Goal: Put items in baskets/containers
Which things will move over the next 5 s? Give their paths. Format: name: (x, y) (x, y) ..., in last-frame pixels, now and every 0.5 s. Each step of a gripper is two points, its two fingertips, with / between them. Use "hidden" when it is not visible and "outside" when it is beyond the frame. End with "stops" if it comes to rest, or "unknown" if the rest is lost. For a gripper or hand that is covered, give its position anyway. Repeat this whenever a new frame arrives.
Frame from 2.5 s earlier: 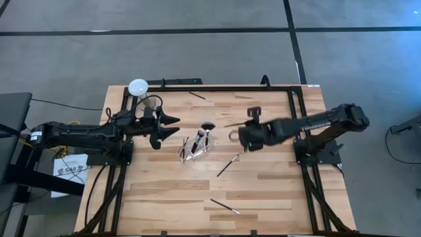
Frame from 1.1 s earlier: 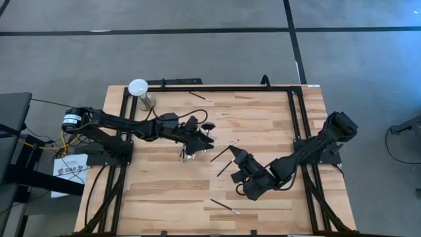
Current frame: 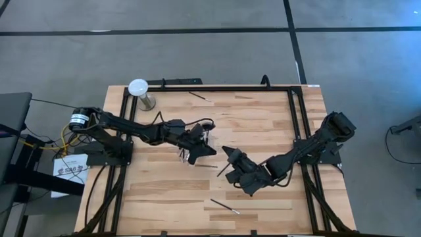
black makeup brush with silver tip: (228, 165) (228, 165) (228, 165) (228, 165) (228, 165) (228, 165) (228, 165) (226, 164) (220, 162) (214, 159) (214, 159)
robot's left gripper: (216, 153)/(216, 154) (212, 162)/(211, 162) (196, 148)/(196, 150) (184, 143)/(184, 145) (185, 144)/(185, 147) (185, 144)/(185, 147) (185, 144)/(185, 147) (187, 145)/(187, 148) (201, 149)/(200, 155) (210, 158)/(210, 164) (210, 162)/(210, 165)
robot's right gripper: (223, 147)/(223, 147) (223, 157)/(223, 157) (222, 162)/(222, 159) (232, 161)/(232, 158) (233, 160)/(231, 157) (232, 160)/(231, 157) (235, 163)/(234, 161) (237, 160)/(237, 160) (225, 157)/(225, 157) (220, 154)/(220, 154) (218, 154)/(218, 154)

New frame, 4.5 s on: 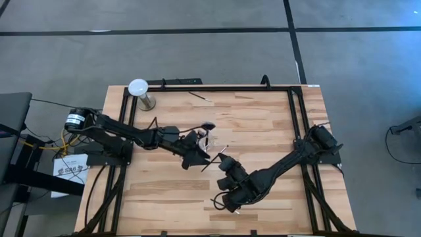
black makeup brush with silver tip: (214, 159) (214, 159) (213, 158) (209, 160) (205, 161) stops
robot's left gripper: (210, 158)/(210, 164) (210, 162)/(210, 165) (210, 164)/(210, 164) (211, 160)/(211, 160) (205, 162)/(205, 162) stops
robot's right gripper: (220, 154)/(220, 154) (218, 154)/(218, 154) (218, 154)/(218, 154) (224, 161)/(225, 158) (231, 158)/(233, 155) (210, 164)/(210, 159) (205, 158)/(206, 148) (205, 159)/(205, 152) (205, 159)/(205, 154) (205, 158)/(205, 157) (205, 158)/(205, 158)

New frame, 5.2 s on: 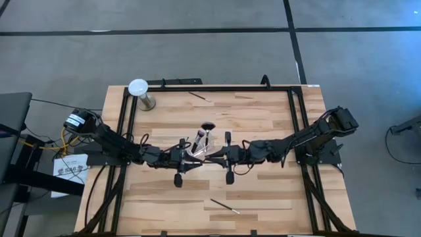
black makeup brush with silver tip: (203, 161) (201, 160) (202, 161) (201, 161) (200, 161) (200, 161) (199, 161) (199, 160) (193, 150) (187, 143) (185, 143)
robot's left gripper: (203, 162)/(203, 165) (202, 160)/(201, 165) (201, 154)/(202, 163) (202, 155)/(201, 164) (202, 155)/(202, 164) (202, 155)/(202, 164) (202, 156)/(202, 163) (202, 159)/(202, 159) (193, 148)/(194, 148) (188, 138)/(188, 139) (185, 140)/(185, 140)
robot's right gripper: (205, 158)/(205, 158) (200, 157)/(200, 157) (199, 159)/(199, 159) (199, 159)/(199, 159) (198, 160)/(198, 160) (198, 161)/(198, 161) (198, 161)/(198, 161) (198, 160)/(198, 159) (198, 162)/(198, 157) stops

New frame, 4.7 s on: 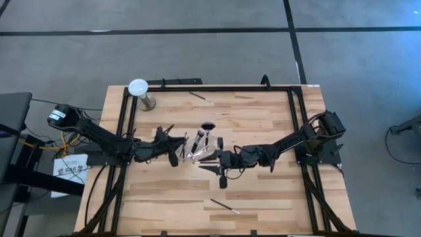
robot's left gripper: (186, 139)/(187, 139) (185, 140)/(185, 141) (185, 140)/(186, 141) (187, 147)/(187, 148) (185, 155)/(185, 157) (180, 156)/(180, 158) (169, 155)/(168, 157) (165, 152)/(165, 154) stops
robot's right gripper: (198, 165)/(198, 160) (198, 165)/(198, 160) (198, 165)/(198, 160) (200, 166)/(200, 162) (203, 164)/(203, 159) (198, 164)/(198, 160) (201, 163)/(202, 159) (199, 164)/(200, 160) (201, 164)/(202, 160) (204, 164)/(205, 160) (208, 164)/(208, 163)

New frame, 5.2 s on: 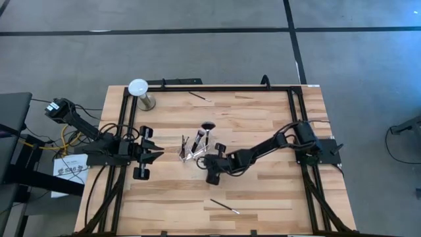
thin black makeup brush: (207, 162) hidden (206, 172) (215, 165) (226, 158) (226, 161) (223, 165) (222, 166) stops
robot's left gripper: (163, 150)/(163, 153) (164, 150)/(164, 153) (166, 152)/(165, 155) (167, 154)/(167, 156) (181, 153)/(181, 154) (201, 160)/(200, 164) (209, 158)/(206, 169) (216, 162)/(214, 173) (217, 163)/(214, 175) (219, 161)/(216, 173) (221, 164)/(217, 176)
robot's right gripper: (208, 165)/(208, 165) (207, 174)/(207, 174) (205, 172)/(205, 172) (216, 165)/(216, 165) (231, 158)/(231, 158) (229, 163)/(229, 163) (224, 167)/(224, 167) stops

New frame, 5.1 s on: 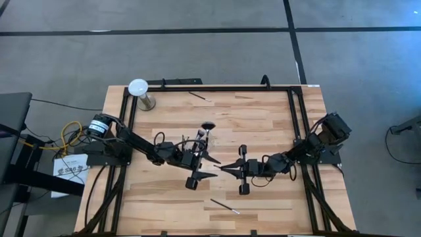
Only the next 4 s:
thin black makeup brush: (220, 167) (220, 169) (215, 165) (185, 152) (186, 146) stops
robot's left gripper: (221, 165)/(218, 176) (220, 169)/(220, 170) (217, 165)/(217, 165) (186, 149)/(186, 150) (185, 135)/(185, 136) (188, 139)/(188, 139) (187, 142)/(187, 143) (187, 138)/(187, 142) (186, 134)/(187, 138)
robot's right gripper: (221, 169)/(221, 168) (221, 169)/(221, 169) (221, 164)/(221, 160) (221, 163)/(222, 157) (220, 159)/(221, 153) stops

